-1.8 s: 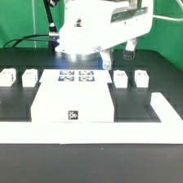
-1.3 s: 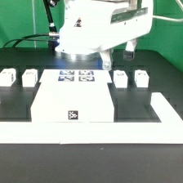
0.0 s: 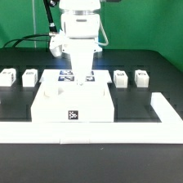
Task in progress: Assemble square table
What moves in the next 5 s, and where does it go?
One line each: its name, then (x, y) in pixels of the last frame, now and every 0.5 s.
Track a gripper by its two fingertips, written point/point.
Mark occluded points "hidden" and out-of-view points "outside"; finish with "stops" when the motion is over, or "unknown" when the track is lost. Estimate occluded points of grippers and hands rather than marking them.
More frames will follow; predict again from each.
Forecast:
white square tabletop: (73, 102) (73, 102) (73, 102) (74, 103) (79, 104) (110, 107) (122, 109) stops
gripper: (80, 85)/(79, 75) (74, 94)/(73, 84) (73, 92)/(73, 88) (73, 90)/(73, 89) (75, 91)/(75, 90) (110, 96)/(110, 95) (117, 100)/(116, 99) (118, 102)/(116, 98) (119, 106)/(115, 95) (119, 106)/(115, 95) (122, 86)/(124, 78)

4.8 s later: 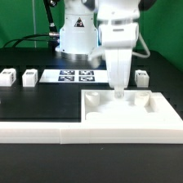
white table leg: (142, 78) (142, 78) (142, 78) (142, 78) (142, 78) (142, 78) (142, 78) (144, 78) (145, 78) (145, 76) (144, 64)
gripper: (119, 99)/(119, 88) (134, 75)/(145, 69) (132, 74)/(151, 69) (136, 71)/(159, 68) (139, 71)/(162, 70) (138, 71)/(161, 70) (135, 76)/(157, 76) (137, 77)/(154, 78) (141, 77)/(150, 78) (141, 77)/(150, 77) (135, 45)/(146, 45)

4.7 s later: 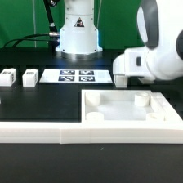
white table leg: (145, 75) (144, 56) (144, 39) (146, 39) (148, 43) (151, 54) (157, 77) (162, 90) (160, 94) (158, 98) (155, 98)
gripper: (139, 71)/(150, 71) (135, 42)/(146, 42) (136, 39)/(149, 37) (137, 41)/(150, 39) (144, 42)/(158, 39) (138, 46)/(153, 44) (152, 79)/(167, 77) (152, 90)/(166, 88) (149, 97)/(163, 95) (149, 98)/(164, 96) (141, 99)/(172, 96)

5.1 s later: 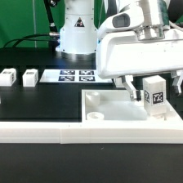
white table leg: (155, 98) (155, 98) (155, 98) (156, 98) (157, 98) (158, 98) (158, 98) (158, 98) (158, 97) (152, 96) (153, 97)
gripper: (140, 99)/(172, 95) (139, 94)/(172, 90) (140, 84)/(174, 78) (145, 86)/(179, 79) (143, 89)/(176, 82) (151, 87)/(167, 84) (151, 85)/(168, 87) (157, 84)/(169, 89) (164, 84)/(165, 91) (161, 81)/(177, 92) (153, 83)/outside

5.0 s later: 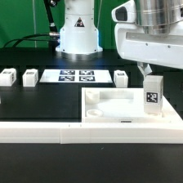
white table leg: (153, 97) (148, 98) (151, 97) (154, 97) (155, 97) (156, 98) (156, 98) (156, 98) (160, 98) (158, 98) (157, 98)
gripper: (153, 83)/outside (139, 90)/(174, 91) (140, 93)/(173, 93) (151, 92)/(165, 94) (158, 93)/(166, 98) (164, 94)/(166, 101) (154, 92)/(178, 100) (142, 95)/(178, 96) (149, 96)/outside (153, 97)/(168, 99) (156, 96)/(165, 100)

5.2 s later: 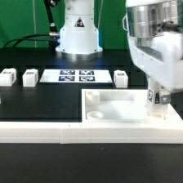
gripper: (158, 96)/(163, 101) (156, 95)/(168, 102) (148, 95)/(178, 100) (143, 96)/(179, 96) (152, 96)/(168, 97) (158, 94)/(166, 98) (153, 92)/(168, 100) (144, 94)/(176, 99) (142, 96)/(178, 93) (151, 95)/(168, 95) (153, 93)/(165, 98)

